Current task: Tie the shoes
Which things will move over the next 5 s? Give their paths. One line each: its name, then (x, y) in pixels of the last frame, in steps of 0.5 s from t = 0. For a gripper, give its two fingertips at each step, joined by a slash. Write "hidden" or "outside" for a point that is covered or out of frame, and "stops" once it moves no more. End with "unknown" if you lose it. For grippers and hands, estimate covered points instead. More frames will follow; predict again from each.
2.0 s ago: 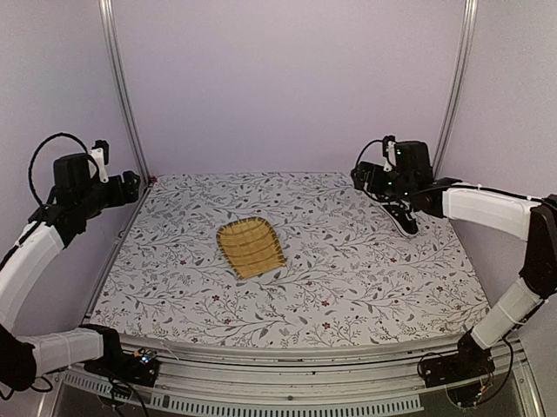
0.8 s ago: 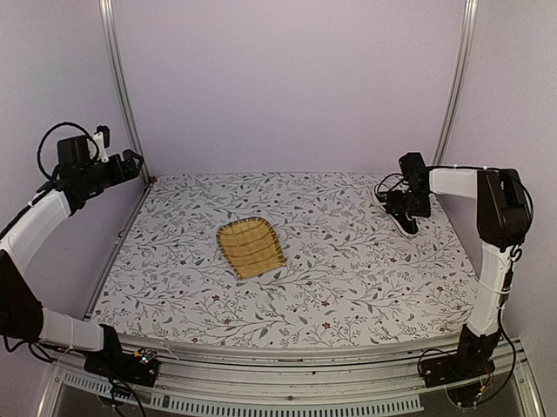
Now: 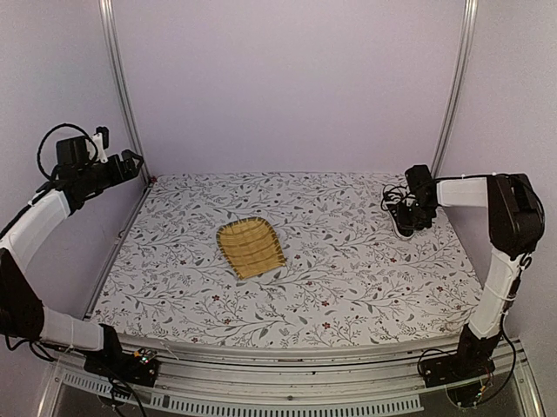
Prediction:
black sneaker with white laces: (399, 213) (385, 198) (352, 163) (334, 184) (321, 260) (317, 284) (318, 288) stops
robot's left gripper: (118, 170)/(143, 160) (118, 171)/(142, 160) (118, 171)/(142, 160) (118, 171)/(143, 161) (124, 174)/(147, 164) (146, 175)/(171, 169) (222, 223)/(244, 222) (256, 269)/(275, 265) (259, 276)/(276, 272) (283, 270)/(302, 266) (294, 278)/(313, 275)
robot's right gripper: (404, 224)/(409, 225) (404, 213)/(406, 213) (365, 173)/(366, 173) (351, 160)/(352, 160) (336, 263)/(337, 264) (322, 294)/(346, 295) (337, 234)/(360, 238) (321, 229)/(338, 231) (322, 229)/(335, 229) (333, 228)/(334, 228) (356, 215)/(356, 215)

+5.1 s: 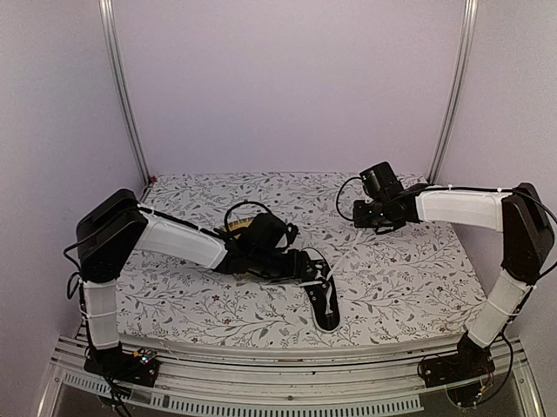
robot's left gripper: (298, 275)/(317, 272) (304, 268)/(323, 268) (288, 257)/(304, 259) (302, 243)/(316, 247) (296, 248)/(309, 253) (296, 249)/(296, 250) (305, 210)/(305, 210) (314, 242)/(314, 242) stops
robot's right gripper: (361, 217)/(362, 217) (383, 226)/(383, 226) (383, 227)/(383, 227) (383, 231)/(383, 231) (383, 230)/(383, 230) (386, 234)/(387, 234) (379, 258)/(380, 258) (363, 243)/(378, 251) (328, 250)/(337, 249) (316, 251)/(324, 246) (316, 245)/(317, 244)

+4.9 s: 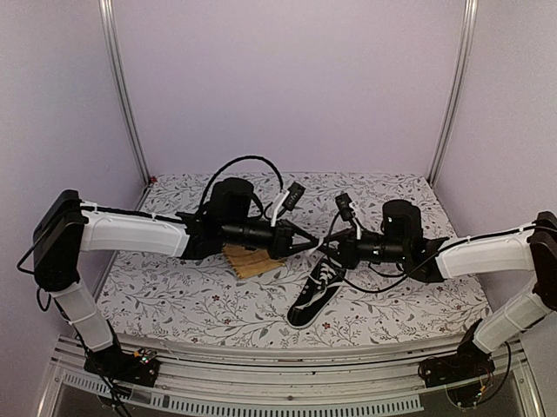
robot's left gripper: (316, 242)/(316, 242) (289, 268)/(307, 277) (293, 304)/(310, 313) (297, 307)/(312, 318) (307, 229)/(328, 245) (325, 242)/(335, 256) (330, 243)/(336, 250) (325, 244)/(325, 244) (323, 248)/(323, 248) (317, 251)/(317, 251) (314, 252)/(314, 252)
robot's right gripper: (315, 245)/(315, 245) (331, 236)/(331, 236) (332, 235)/(332, 235) (333, 232)/(333, 231) (336, 220)/(336, 220) (338, 216)/(338, 216) (336, 216)/(337, 215) (332, 207)/(333, 207) (332, 232)/(347, 235) (363, 266)/(380, 269) (369, 277)/(381, 279)

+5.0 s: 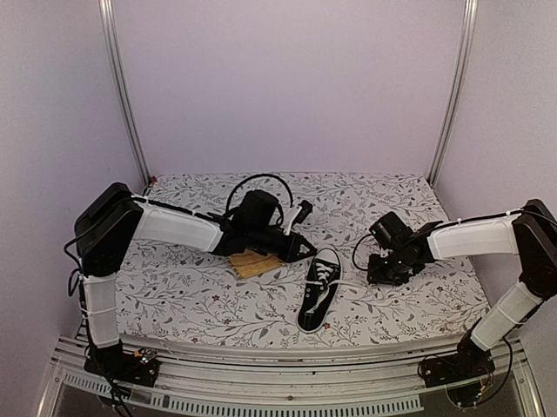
robot's left gripper: (314, 252)/(314, 252) (314, 252)/(315, 252) (320, 251)/(322, 253) (326, 257)/(329, 259) (325, 248)/(329, 251) (328, 248)/(332, 252) (332, 249)/(336, 252) (335, 252)/(335, 252) (326, 261)/(326, 261) (322, 258)/(322, 258) (316, 253)/(317, 253)
robot's right gripper: (369, 277)/(381, 279) (375, 278)/(379, 278) (373, 243)/(374, 243) (347, 193)/(347, 193) (341, 185)/(341, 185) (339, 182)/(339, 182) (339, 182)/(339, 182) (341, 181)/(341, 181) (330, 204)/(330, 204) (308, 205)/(321, 208) (335, 243)/(341, 243)

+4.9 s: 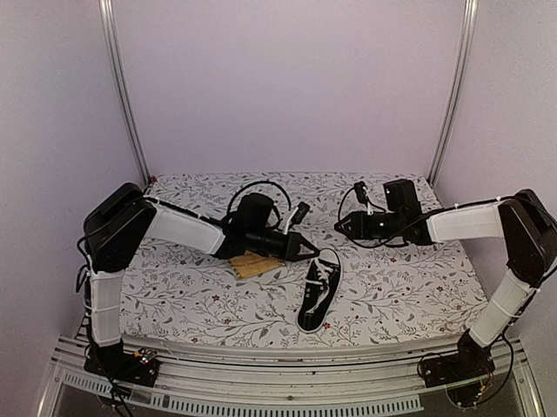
robot's right gripper: (335, 228)/(343, 228) (320, 256)/(323, 255) (309, 257)/(310, 256) (304, 253)/(308, 250) (301, 252)/(305, 248) (298, 252)/(298, 252) (326, 245)/(327, 244) (340, 250)/(340, 250) (326, 253)/(326, 253) (314, 257)/(314, 256) (311, 272)/(311, 271)

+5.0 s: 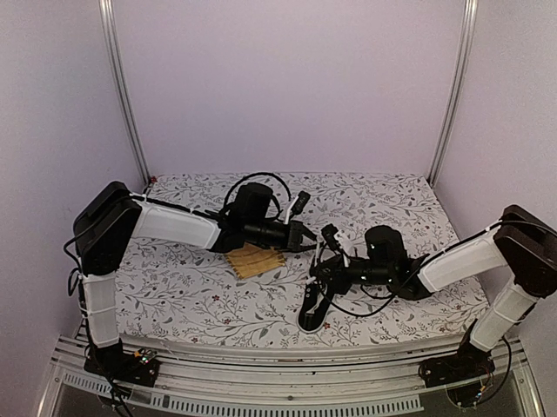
robot's left gripper: (321, 244)/(321, 244) (320, 244)/(320, 244) (320, 245)/(320, 245) (320, 245)/(322, 245) (300, 252)/(311, 254) (288, 268)/(297, 273) (294, 267)/(298, 271) (301, 267)/(306, 272) (305, 270)/(305, 270) (287, 258)/(287, 259) (271, 261)/(271, 261)
robot's right gripper: (311, 272)/(311, 272) (318, 260)/(319, 260) (308, 255)/(308, 254) (303, 256)/(304, 255) (301, 257)/(301, 257) (302, 256)/(302, 255) (303, 256)/(303, 255) (303, 255)/(303, 255) (304, 256)/(304, 256) (318, 268)/(322, 265) (335, 273)/(345, 266)

